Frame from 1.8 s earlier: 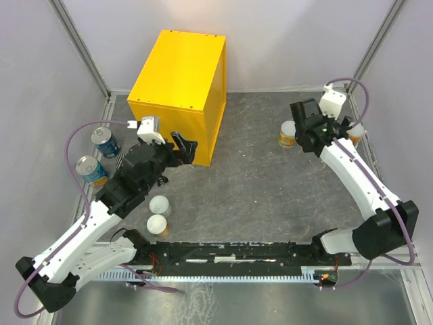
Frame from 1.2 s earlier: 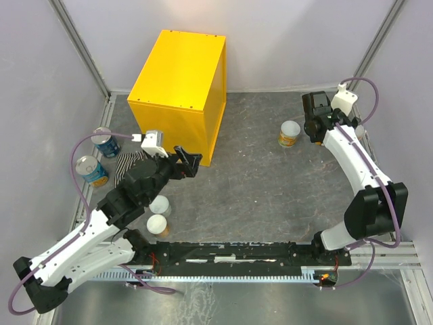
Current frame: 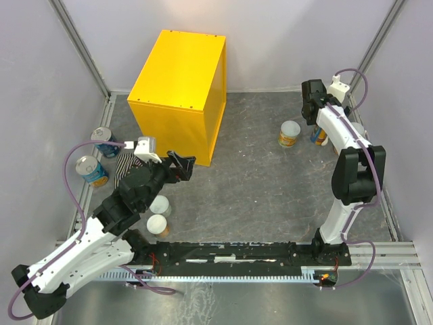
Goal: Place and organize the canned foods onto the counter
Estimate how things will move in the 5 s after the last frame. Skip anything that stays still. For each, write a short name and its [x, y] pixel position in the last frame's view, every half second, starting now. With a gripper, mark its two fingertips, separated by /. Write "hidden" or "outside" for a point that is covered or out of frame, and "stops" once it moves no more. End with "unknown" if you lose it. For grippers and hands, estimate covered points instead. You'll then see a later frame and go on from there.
robot's left gripper: [173, 157]/[193, 156] [172, 158]/[193, 157] [171, 160]/[191, 159] [165, 160]/[185, 158] [162, 162]/[182, 160] [161, 159]/[183, 156] [159, 122]/[181, 115] [155, 85]/[174, 72] [152, 67]/[169, 56] [144, 67]/[158, 61] [157, 99]/[176, 91]
robot's right gripper: [321, 120]/[340, 130] [322, 118]/[340, 128] [320, 121]/[337, 129] [324, 124]/[325, 124] [316, 126]/[331, 131] [316, 123]/[337, 130] [321, 119]/[342, 126] [320, 117]/[339, 125] [322, 116]/[341, 125] [324, 114]/[342, 124] [322, 111]/[340, 121]

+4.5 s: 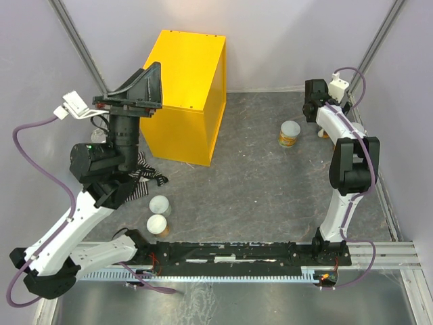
tall can with white spoon: [326, 125] [326, 125] [326, 125] [326, 124] [325, 123] [320, 124] [318, 125] stops
robot's left gripper: [144, 67]/[158, 61] [157, 99]/[176, 91] [155, 108]/[175, 100] [151, 111]/[173, 103] [139, 117]/[161, 105] [106, 103]/[126, 82] [92, 91]/[108, 69] [105, 97]/[112, 77] [124, 99]/[127, 84] [140, 99]/[138, 92] [144, 96]/[142, 91]
robot's right gripper: [324, 114]/[342, 124] [322, 111]/[340, 121] [325, 110]/[341, 120] [327, 111]/[342, 120] [325, 111]/[338, 119] [317, 114]/[332, 120] [315, 114]/[330, 120] [314, 114]/[329, 120] stops

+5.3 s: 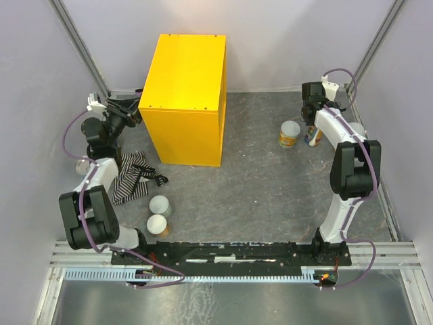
yellow open shelf cabinet: [185, 100] [195, 101] [204, 102] [209, 103] [211, 105] [213, 107] [215, 110] [224, 117] [243, 129] [255, 137] [255, 137]
tall can with white spoon: [317, 130] [317, 129] [318, 127] [318, 123] [316, 114] [313, 103] [311, 92] [308, 84] [303, 78] [286, 78] [251, 90]
robot's left gripper: [149, 101]/[148, 97] [165, 111]/[164, 107] [176, 119]/[175, 115] [186, 120]/[186, 116] [202, 116]/[202, 112] [217, 120]/[217, 116] [227, 128]/[227, 125] [244, 138]/[244, 135] [268, 159]/[269, 157] [276, 169]/[277, 167] [257, 171]/[259, 169]
robot's right gripper: [313, 120]/[329, 125] [314, 121]/[330, 126] [316, 117]/[332, 122] [314, 111]/[332, 116] [314, 98]/[332, 103] [312, 87]/[332, 91] [313, 74]/[335, 78] [311, 65]/[334, 69] [313, 57]/[338, 59] [291, 61]/[315, 60] [236, 86]/[257, 77]

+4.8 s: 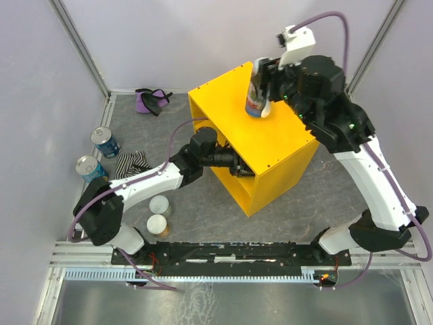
tall can with white spoon: [258, 88] [234, 95] [227, 92] [219, 86] [215, 83] [215, 82] [215, 82] [215, 82] [215, 82] [214, 82] [208, 80]
robot's left gripper: [264, 173]/[267, 171] [248, 173]/[252, 171] [239, 171]/[243, 168] [235, 159]/[237, 158] [227, 153]/[230, 152] [224, 152]/[229, 150] [228, 146]/[233, 143] [230, 140]/[237, 136] [231, 132]/[235, 129] [229, 131]/[233, 128] [214, 129]/[217, 127]
robot's right gripper: [253, 77]/[275, 70] [222, 88]/[242, 77] [219, 85]/[239, 75] [210, 80]/[230, 70] [205, 76]/[225, 67] [203, 81]/[230, 69] [210, 80]/[239, 69] [235, 77]/[266, 68] [275, 71]/[304, 70] [318, 67]/[345, 73] [323, 83]/[347, 91]

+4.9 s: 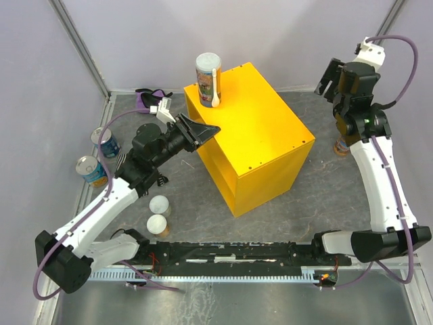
robot's left gripper: [215, 129]/[218, 127] [209, 129]/[211, 127] [208, 130]/[211, 127] [208, 130]/[210, 127] [208, 130]/[210, 127] [208, 130]/[210, 127] [208, 129]/[210, 127] [201, 128]/[207, 123] [202, 128]/[208, 122] [200, 127]/[206, 121] [195, 130]/[200, 125]
robot's right gripper: [325, 81]/[349, 89] [307, 102]/[331, 108] [292, 118]/[314, 123] [288, 123]/[309, 127] [283, 123]/[304, 126] [281, 127]/[301, 130] [282, 128]/[299, 131] [283, 130]/[300, 133] [290, 121]/[309, 124] [306, 104]/[328, 108] [327, 88]/[354, 94]

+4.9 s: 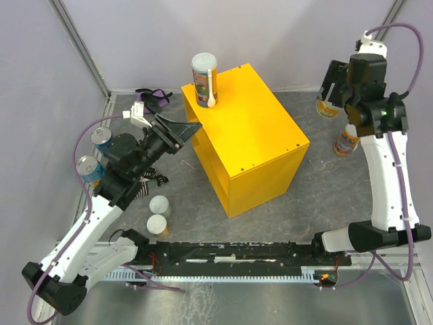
short orange-yellow can with white lid: [330, 104] [330, 105] [311, 111] [273, 120] [244, 133] [240, 137] stops
robot's left gripper: [195, 129]/[200, 124] [192, 132]/[197, 128] [189, 137]/[194, 133] [187, 140]/[192, 136] [187, 140]/[192, 136] [188, 140]/[194, 135] [189, 143]/[195, 138] [189, 142]/[195, 137] [189, 140]/[195, 135] [189, 137]/[196, 132] [187, 137]/[195, 132]
robot's right gripper: [325, 89]/[351, 95] [335, 82]/[363, 89] [306, 94]/[332, 97] [262, 109]/[287, 104] [229, 130]/[253, 118] [224, 136]/[248, 123] [220, 135]/[244, 123] [217, 135]/[245, 122] [227, 121]/[257, 108] [294, 70]/[329, 74] [339, 99]/[364, 113]

